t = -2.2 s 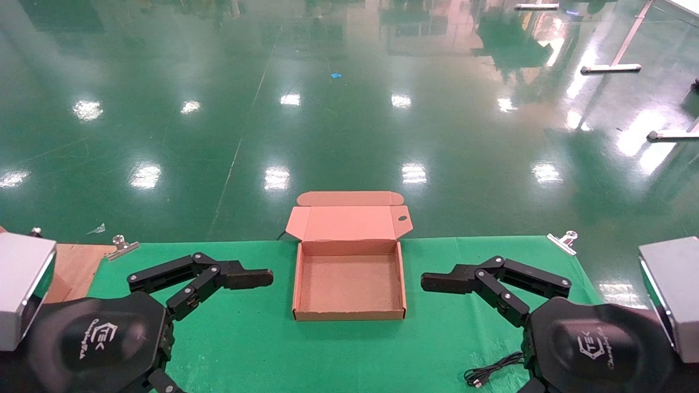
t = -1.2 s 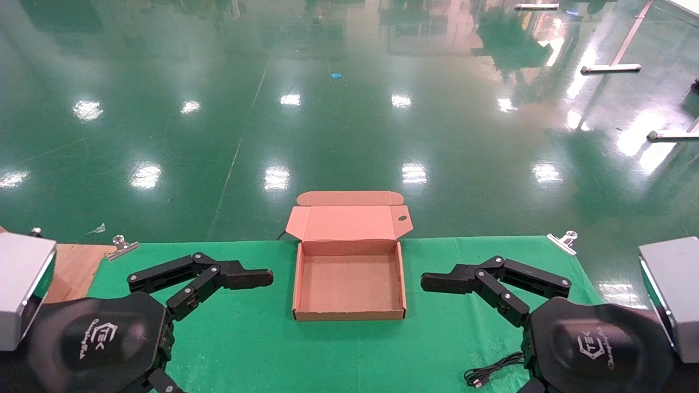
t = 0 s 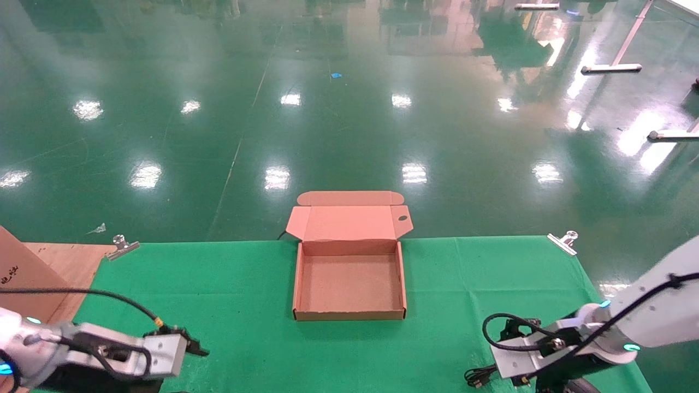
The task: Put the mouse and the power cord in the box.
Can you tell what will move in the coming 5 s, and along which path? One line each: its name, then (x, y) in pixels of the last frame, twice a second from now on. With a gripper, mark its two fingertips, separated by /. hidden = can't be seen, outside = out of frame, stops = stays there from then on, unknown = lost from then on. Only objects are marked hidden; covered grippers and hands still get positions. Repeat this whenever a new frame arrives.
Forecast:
robot's left gripper: outside/(212, 358) outside/(193, 376) outside/(188, 373) outside/(188, 377) outside outside outside outside outside outside outside
robot's right gripper: outside/(498, 356) (508, 389)/(489, 345) (505, 391)/(486, 347) (500, 378)/(486, 341) (498, 378)/(489, 355) (498, 380)/(495, 372) (499, 380)/(497, 377) (499, 384)/(498, 381) (499, 388)/(498, 385) stops

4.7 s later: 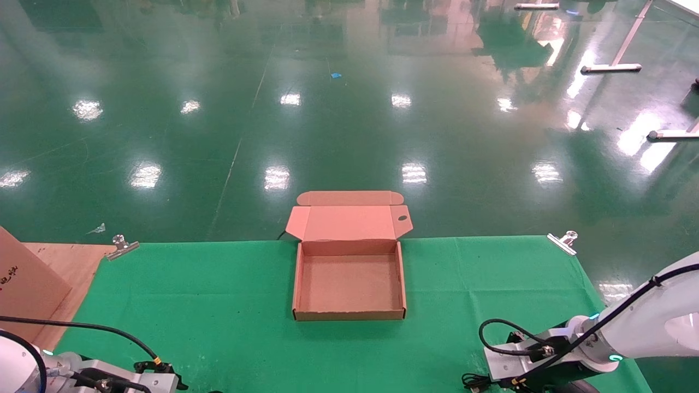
black wired mouse: (571, 389) (571, 389) (571, 389) (522, 336) (472, 284) (423, 231) (415, 241) (412, 252) (424, 262) (424, 249) (414, 260)
bundled black power cord: hidden hidden hidden hidden hidden (303, 221) (325, 211) (347, 214) (365, 259) (366, 279) (367, 290)
robot's left gripper: outside outside outside (182, 390)/(187, 378) (216, 303)/(221, 292) (280, 233)/(284, 223) (317, 210)/(320, 201) (335, 216)/(336, 208) (354, 254)/(355, 246) (356, 258)/(359, 247) (349, 260)/(353, 237)
robot's right gripper: (499, 390)/(498, 387) (500, 390)/(498, 387) (501, 388)/(500, 385) (495, 357)/(494, 354) (471, 281)/(470, 279) (421, 212)/(420, 209) (403, 204)/(402, 201) (410, 222)/(409, 219) (425, 234)/(424, 232) (425, 233)/(424, 231) (401, 235)/(400, 232)

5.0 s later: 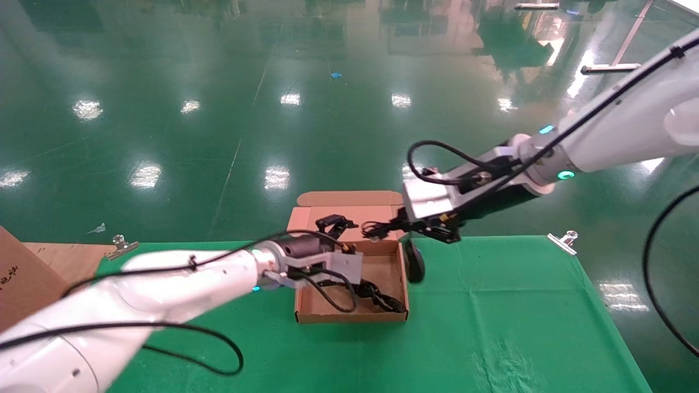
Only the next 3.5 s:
black wired mouse: (414, 260) (365, 260) (315, 260) (344, 294) stops
robot's left gripper: (349, 260)/(353, 237) (313, 253)/(310, 214) (281, 250)/(272, 207) (279, 250)/(269, 206) (283, 250)/(272, 206) (295, 251)/(279, 203) (296, 258)/(279, 205) (286, 290)/(273, 223)
robot's right gripper: (401, 235)/(400, 232) (355, 224)/(354, 222) (330, 242)/(330, 239) (345, 258)/(345, 255) (345, 264)/(343, 254) (336, 301)/(337, 272) (338, 324)/(347, 276) (365, 341)/(377, 278)

